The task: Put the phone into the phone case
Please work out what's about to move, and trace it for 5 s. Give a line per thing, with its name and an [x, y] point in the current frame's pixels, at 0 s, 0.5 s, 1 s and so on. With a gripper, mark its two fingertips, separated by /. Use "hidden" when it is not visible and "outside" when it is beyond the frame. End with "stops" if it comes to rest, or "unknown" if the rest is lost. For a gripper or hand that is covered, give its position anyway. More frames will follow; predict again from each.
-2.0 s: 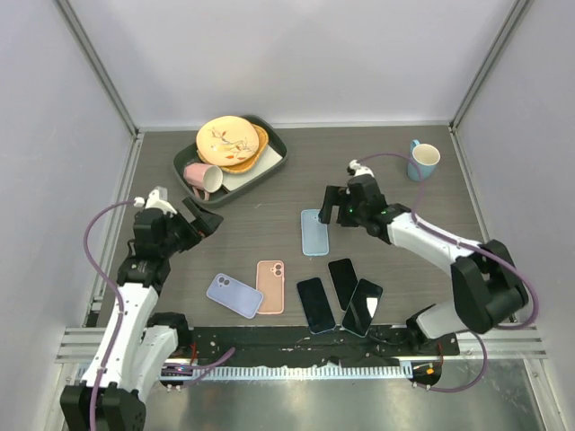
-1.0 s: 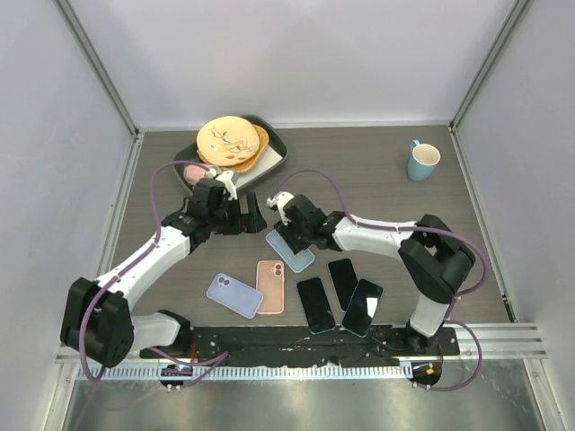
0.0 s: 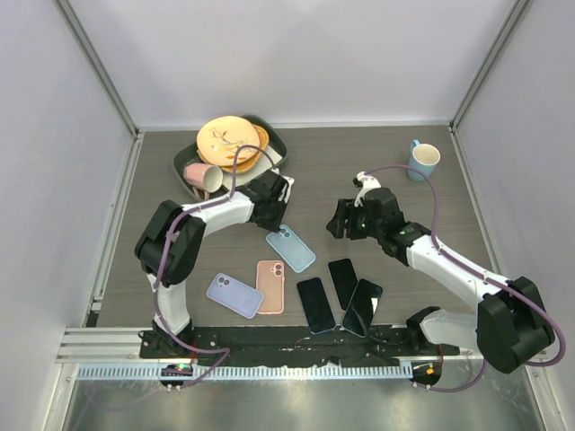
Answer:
light blue phone case: [290, 249] [290, 240] [276, 230] [271, 228] stops
black phone with blue edge: [315, 305] [315, 305] [315, 305] [315, 305] [315, 305] [315, 305] [312, 298] [308, 278] [312, 266] [309, 264] [305, 258]
robot's left gripper: [277, 230]/[278, 230] [273, 231]/[273, 231] [246, 223]/[254, 223] [260, 223]/[282, 225] [291, 252]/[309, 256] [299, 261]/[315, 264] [303, 263]/[317, 267] [294, 257]/[309, 261] [287, 256]/[304, 257] [284, 255]/[299, 254] [285, 246]/[298, 245]
robot's right gripper: [328, 226]/[345, 225] [327, 227]/[344, 226] [326, 229]/[342, 228] [330, 241]/[346, 240] [312, 296]/[326, 292] [311, 336]/[324, 332] [309, 336]/[324, 332] [312, 293]/[330, 293] [320, 273]/[338, 274] [321, 269]/[338, 270] [316, 261]/[331, 264]

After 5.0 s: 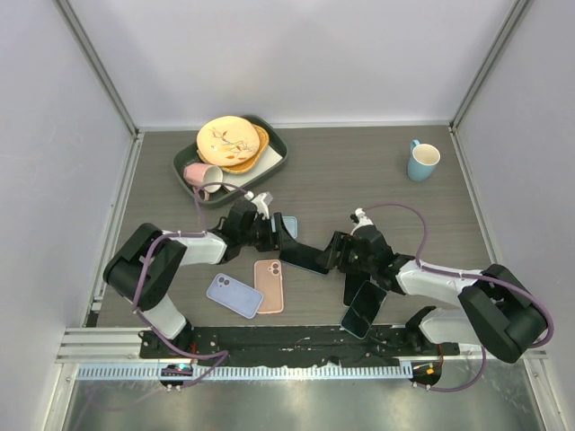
black phone with blue edge: [305, 258] [304, 259] [304, 257] [297, 250] [281, 231] [280, 222] [281, 222] [280, 224] [279, 225] [281, 227] [292, 232]
robot's left gripper: [285, 247]/[298, 245] [290, 254]/[298, 253] [298, 259]/[299, 259] [289, 255]/[291, 255] [273, 234]/[275, 234] [271, 223]/[271, 223] [271, 225]/[271, 225] [271, 226]/[271, 227] [270, 228]/[270, 228] [263, 221]/[271, 223] [226, 226]/[249, 222]
robot's right gripper: [316, 261]/[331, 264] [315, 261]/[329, 263] [312, 263]/[326, 264] [311, 248]/[326, 246] [309, 233]/[330, 230] [304, 233]/[315, 226] [301, 226]/[303, 223] [298, 223]/[299, 222] [296, 226]/[296, 226] [295, 228]/[296, 227] [304, 233]/[305, 233]

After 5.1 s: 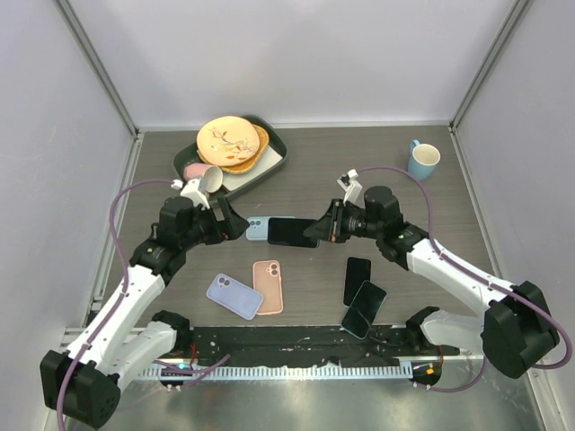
light blue phone case: [271, 228] [271, 228] [272, 228] [279, 232] [306, 250] [312, 255] stops
black phone with blue edge: [293, 233] [312, 226] [322, 232] [327, 231] [330, 230] [331, 230] [329, 230] [325, 233] [322, 237] [321, 242] [318, 246]
robot's left gripper: [224, 227]/[248, 222] [221, 233]/[247, 227] [236, 235]/[254, 234] [252, 225]/[252, 225] [285, 243]/[285, 243] [282, 248]/[297, 248] [269, 233]/[294, 234] [264, 243]/[282, 238] [266, 248]/[283, 243] [262, 256]/[280, 250] [268, 249]/[287, 244]
robot's right gripper: [305, 233]/[306, 232] [322, 227]/[324, 227] [334, 233]/[335, 233] [337, 232]/[338, 233] [341, 229]/[342, 230] [341, 230]/[343, 231] [340, 231]/[342, 231] [337, 231]/[338, 232] [334, 237]/[335, 237] [332, 242]/[333, 243] [329, 249]/[330, 250]

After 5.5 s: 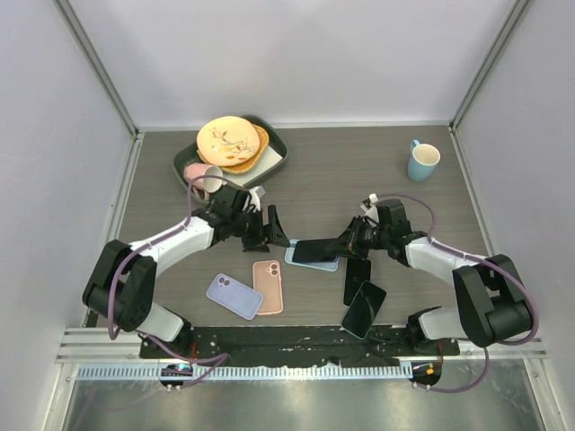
light blue phone case: [313, 255] [309, 254] [303, 252] [298, 250] [293, 249] stops
black phone with blue edge: [315, 251] [309, 248] [302, 247] [297, 247] [293, 246] stops
robot's left gripper: [270, 249]/[289, 244] [271, 250]/[290, 245] [268, 251]/[288, 247] [277, 244]/[293, 241] [293, 250]/[294, 250] stops
robot's right gripper: [326, 250]/[328, 251] [321, 249]/[322, 250] [314, 248]/[316, 249] [310, 248]/[312, 248] [303, 247]/[307, 249] [300, 249]/[309, 250] [300, 247]/[315, 247] [308, 246]/[324, 244] [334, 237]/[349, 240] [319, 248]/[328, 252] [314, 253]/[317, 255]

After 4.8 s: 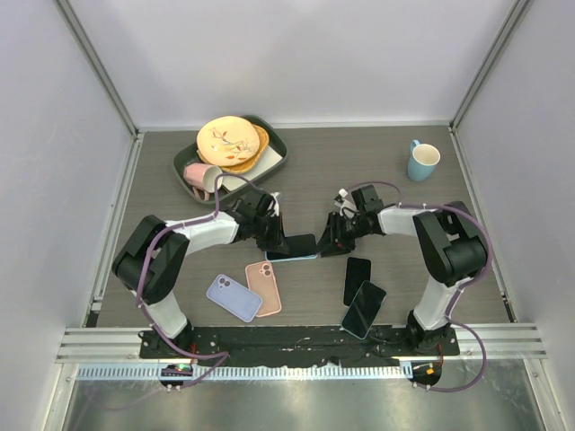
robot's left gripper: [289, 251]/[289, 251] [289, 252]/[289, 252] [293, 253]/[293, 253] [293, 254]/[293, 254] [294, 254]/[294, 254] [293, 255]/[293, 255] [294, 253]/[294, 253] [302, 247]/[302, 247] [303, 244]/[303, 244] [297, 246]/[297, 246] [287, 251]/[299, 250]
robot's right gripper: [315, 251]/[321, 254] [314, 253]/[317, 255] [313, 256]/[316, 257] [314, 256]/[319, 256] [304, 240]/[320, 242] [308, 235]/[314, 237] [310, 236]/[315, 238] [310, 240]/[315, 240] [310, 238]/[314, 238] [314, 236]/[327, 235] [343, 215]/[361, 224]

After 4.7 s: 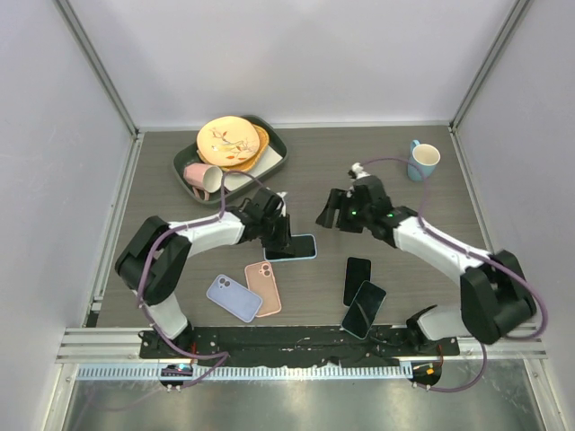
pink phone case: [263, 289] [263, 289] [263, 289] [263, 289] [263, 289] [263, 289] [266, 288] [274, 285] [282, 282] [271, 245] [234, 211]
robot's left gripper: [291, 250]/[294, 250] [287, 253]/[303, 252] [298, 253]/[311, 249] [283, 251]/[300, 250] [250, 254]/[267, 257] [252, 265]/[263, 269] [257, 268]/[257, 268] [253, 255]/[271, 261] [266, 267]/[266, 267] [252, 242]/[252, 242] [203, 208]/[203, 208]
robot's right gripper: [318, 221]/[337, 224] [355, 221]/[372, 233] [363, 243]/[382, 256] [360, 254]/[380, 266] [347, 239]/[369, 247] [320, 245]/[342, 246] [317, 246]/[338, 246] [317, 247]/[338, 247] [317, 247]/[338, 247] [312, 252]/[333, 250] [281, 274]/[300, 269]

